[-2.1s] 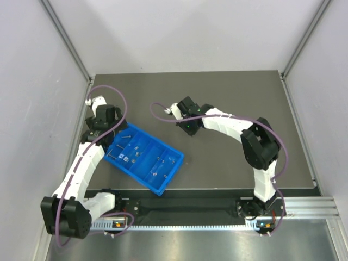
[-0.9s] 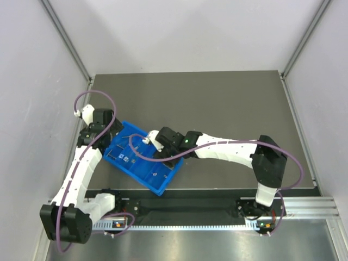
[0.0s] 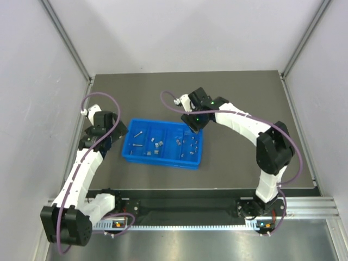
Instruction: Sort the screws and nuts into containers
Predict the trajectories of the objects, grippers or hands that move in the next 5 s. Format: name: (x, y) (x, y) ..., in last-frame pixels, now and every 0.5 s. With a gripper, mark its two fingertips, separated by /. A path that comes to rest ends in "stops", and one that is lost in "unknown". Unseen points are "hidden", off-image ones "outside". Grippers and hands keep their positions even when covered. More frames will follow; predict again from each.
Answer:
blue compartment tray: (163, 144) (163, 144) (165, 144) (166, 144) (166, 144) (166, 139) (168, 135) stops
robot's right gripper: (192, 132)/(198, 125) (189, 138)/(195, 133) (189, 141)/(195, 136) (190, 142)/(196, 137) (192, 143)/(196, 137) (191, 142)/(196, 136) (191, 141)/(195, 137) (188, 143)/(191, 140) (187, 147)/(192, 142) (186, 146)/(192, 141) (190, 143)/(195, 137)

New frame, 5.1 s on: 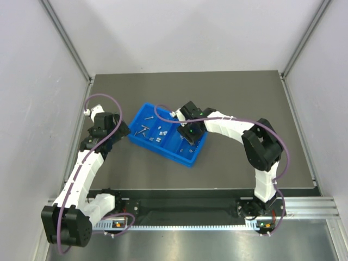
blue compartment tray: (169, 134) (169, 135) (169, 135) (169, 135) (169, 135) (169, 135) (169, 135) (169, 135) (177, 137) stops
robot's left gripper: (109, 139)/(126, 129) (109, 139)/(126, 129) (109, 139)/(126, 129) (109, 139)/(126, 129) (109, 139)/(126, 129) (109, 138)/(126, 129) (120, 125)/(136, 119) (128, 128)/(136, 125) (134, 137)/(139, 135) (132, 140)/(141, 137) (133, 133)/(144, 130)
robot's right gripper: (190, 143)/(196, 137) (191, 144)/(196, 139) (193, 142)/(195, 140) (194, 142)/(195, 140) (184, 123)/(185, 121) (177, 132)/(186, 124) (194, 132)/(205, 127) (199, 132)/(211, 128) (203, 134)/(211, 131) (200, 134)/(207, 130) (206, 142)/(211, 136)

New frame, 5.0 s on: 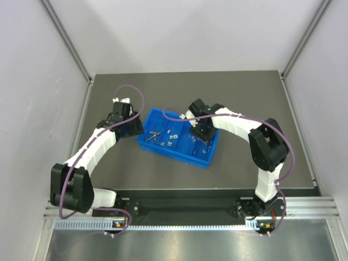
robot's left gripper: (132, 133)/(143, 131) (138, 131)/(150, 130) (139, 131)/(150, 129) (139, 133)/(150, 131) stops
robot's right gripper: (206, 142)/(211, 136) (207, 140)/(211, 133) (211, 143)/(213, 136) (211, 143)/(213, 137) (212, 143)/(214, 137) (211, 139)/(211, 139) (205, 133)/(206, 133) (211, 146)/(213, 141) stops

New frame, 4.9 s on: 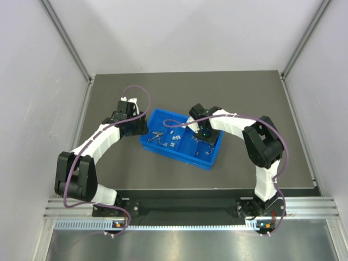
robot's right gripper: (213, 144)/(215, 141) (211, 143)/(213, 141) (210, 142)/(211, 141) (200, 128)/(201, 127) (190, 135)/(194, 129) (201, 139)/(206, 130) (210, 148)/(215, 140) (210, 151)/(214, 142) (211, 154)/(214, 145) (213, 152)/(214, 148) (211, 148)/(212, 146)

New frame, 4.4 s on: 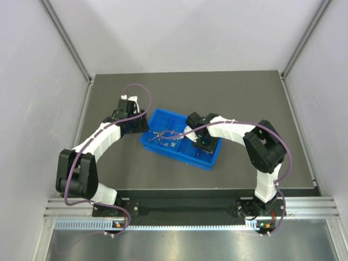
robot's right gripper: (212, 153)/(214, 147) (212, 150)/(213, 147) (205, 139)/(206, 138) (210, 151)/(214, 144) (204, 136)/(211, 129) (205, 141)/(211, 135) (205, 143)/(211, 137) (202, 144)/(207, 137) (201, 143)/(205, 138) (203, 141)/(204, 140) (203, 140)/(204, 139)

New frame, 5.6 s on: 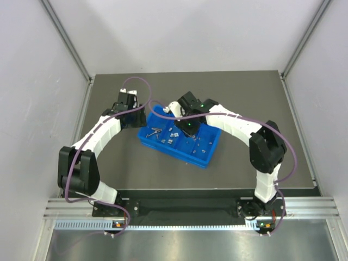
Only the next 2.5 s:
robot's left gripper: (133, 125)/(145, 124) (133, 120)/(145, 119) (115, 86)/(133, 79) (113, 128)/(129, 119) (110, 135)/(126, 126) (106, 136)/(123, 127)
robot's right gripper: (187, 136)/(189, 132) (193, 120)/(208, 110) (240, 81)/(261, 85) (245, 122)/(264, 127) (241, 128)/(260, 132) (241, 127)/(259, 131)

